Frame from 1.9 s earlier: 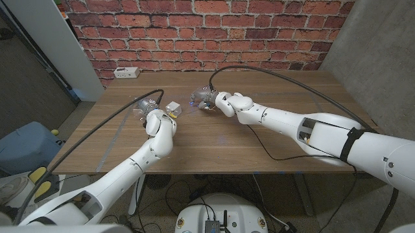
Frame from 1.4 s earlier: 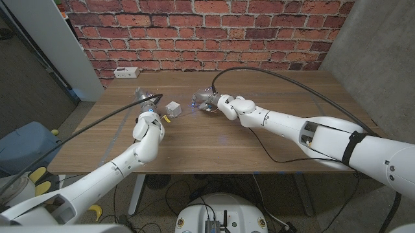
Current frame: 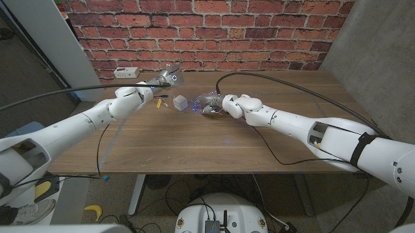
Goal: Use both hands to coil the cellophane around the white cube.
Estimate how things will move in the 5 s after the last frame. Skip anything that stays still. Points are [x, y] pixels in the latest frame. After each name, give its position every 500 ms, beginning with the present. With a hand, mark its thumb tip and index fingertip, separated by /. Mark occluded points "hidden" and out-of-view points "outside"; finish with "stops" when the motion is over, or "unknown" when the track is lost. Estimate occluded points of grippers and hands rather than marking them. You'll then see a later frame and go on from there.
white cube: [180, 102] [180, 102] [182, 102] [184, 100] [184, 100] [187, 101] [188, 102] [188, 102] hidden hidden [189, 98]
clear cellophane sheet: [186, 104] [188, 103] [192, 102] [196, 102] [199, 101] [200, 100] [201, 100] [201, 99] [198, 97] [189, 95] [184, 94]
left hand: [176, 85]/[180, 64] [191, 85]/[200, 67] [200, 87]/[208, 73] [204, 89]/[211, 75] [204, 90]/[212, 76] [205, 95]/[216, 83] [202, 103]/[216, 91] [206, 97]/[218, 89] [222, 89]/[226, 69] [224, 74]/[226, 60] [217, 71]/[217, 58]
right hand: [202, 113]/[194, 106] [202, 115]/[196, 106] [203, 118]/[199, 106] [208, 116]/[206, 100] [224, 110]/[224, 95] [239, 104]/[241, 90] [242, 96]/[244, 82] [241, 93]/[243, 78] stops

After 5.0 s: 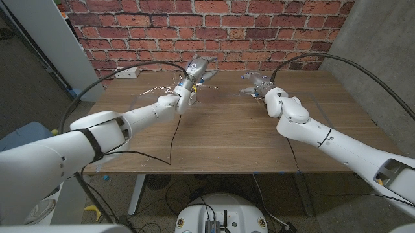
left hand: [217, 71]/[217, 58] [208, 74]/[207, 60] [199, 76]/[197, 61] [189, 80]/[186, 63] [174, 85]/[172, 65] [161, 87]/[153, 65] [153, 83]/[134, 61] [143, 81]/[120, 62] [142, 80]/[124, 65] [150, 77]/[135, 62] [159, 73]/[144, 55]
right hand: [239, 91]/[242, 77] [238, 91]/[240, 77] [236, 91]/[238, 77] [235, 90]/[236, 76] stops

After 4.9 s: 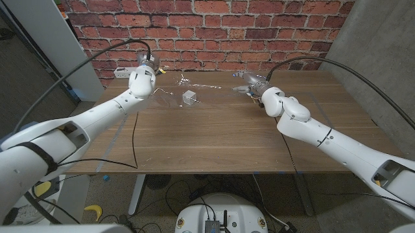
clear cellophane sheet: [184, 94] [184, 94] [184, 94] [184, 94] [184, 94] [184, 93] [185, 93] [193, 94] [202, 97] [210, 103] [217, 107]
left hand: [157, 74]/[142, 57] [164, 71]/[150, 51] [158, 76]/[136, 57] [157, 82]/[130, 66] [161, 83]/[134, 71] [164, 83]/[142, 72] [167, 78]/[152, 66] [176, 75]/[170, 61] [186, 78]/[186, 64] [196, 82]/[200, 70] [206, 87]/[212, 75]

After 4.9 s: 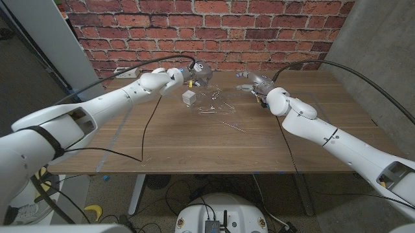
clear cellophane sheet: [217, 107] [218, 108] [219, 107] [221, 106] [220, 104] [219, 104] [218, 103] [217, 102] [216, 98] [215, 98] [213, 98]
left hand: [205, 86]/[211, 74] [210, 91]/[216, 81] [213, 96]/[219, 87] [216, 102]/[221, 91] [214, 95]/[212, 75] [212, 94]/[206, 81] [209, 96]/[204, 85] [207, 101]/[204, 90] [206, 103]/[203, 94] [206, 103]/[202, 93] [203, 94]/[199, 82]

